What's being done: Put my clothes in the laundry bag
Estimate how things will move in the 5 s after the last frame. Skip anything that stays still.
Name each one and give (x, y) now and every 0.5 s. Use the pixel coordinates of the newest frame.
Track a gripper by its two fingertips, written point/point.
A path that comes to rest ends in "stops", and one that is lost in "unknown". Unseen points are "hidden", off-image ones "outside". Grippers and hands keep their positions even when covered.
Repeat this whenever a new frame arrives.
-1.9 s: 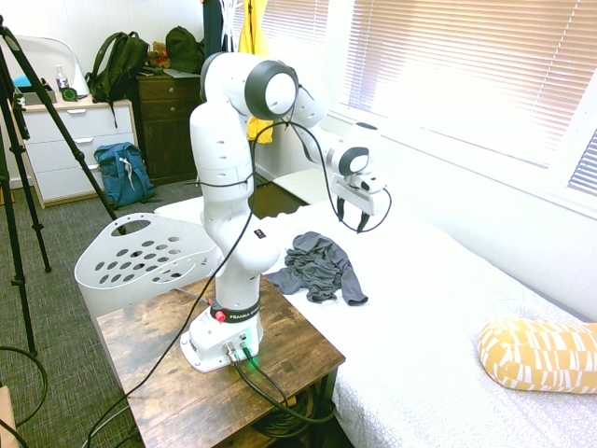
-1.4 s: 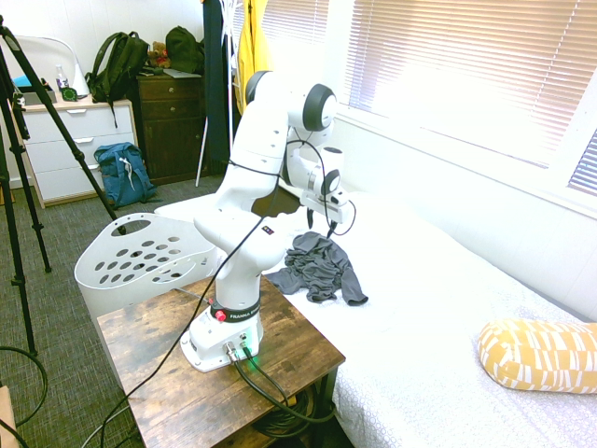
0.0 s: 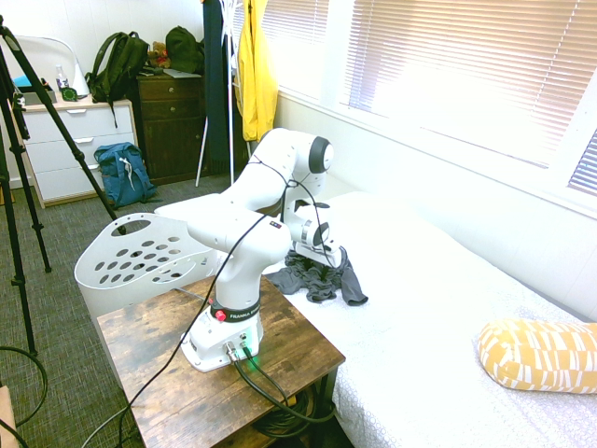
gray long-sleeved shirt: (318, 271) (318, 270) (318, 269) (318, 264) (307, 244) (275, 218) (154, 217) (138, 232) (140, 242) (178, 282) (178, 282)
robot gripper: (305, 268)/(324, 277) (310, 269)/(321, 274) (314, 266)/(319, 268) (320, 236)/(325, 238) (305, 190)/(310, 191) (255, 138)/(261, 139) (112, 130)/(118, 130) (104, 165)/(111, 165) (98, 166)/(114, 166) (112, 167)/(134, 169) (164, 172)/(184, 176)

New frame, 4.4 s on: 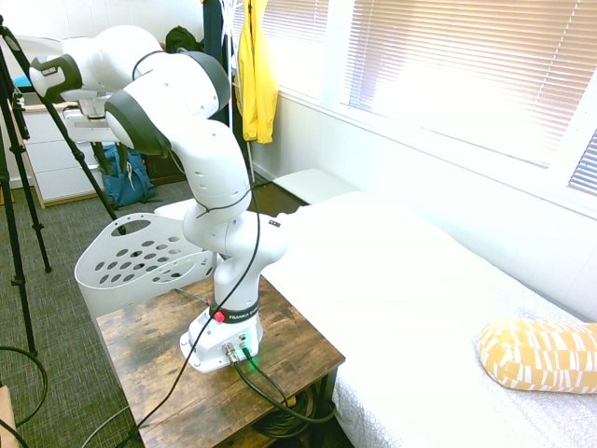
gray long-sleeved shirt: (178, 282) (178, 282) (178, 282) (178, 282) (178, 282) (178, 282) (178, 282) (178, 282) (178, 282) (174, 270) (170, 258)
robot gripper: (102, 166)/(124, 168) (153, 171)/(174, 174) (215, 203)/(233, 210) (230, 231)/(245, 242) (227, 243)/(240, 256) (227, 248)/(240, 260) (232, 255)/(236, 259) (232, 254)/(236, 257) (232, 253)/(236, 256) (207, 227)/(211, 230) (183, 201)/(186, 204)

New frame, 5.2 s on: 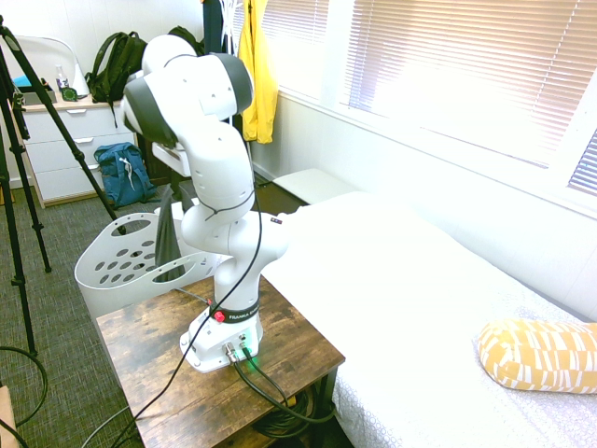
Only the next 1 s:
gray long-sleeved shirt: (169, 253) (156, 255) hidden
robot gripper: (173, 190)/(176, 193) (149, 200)/(154, 203) (144, 195)/(155, 203)

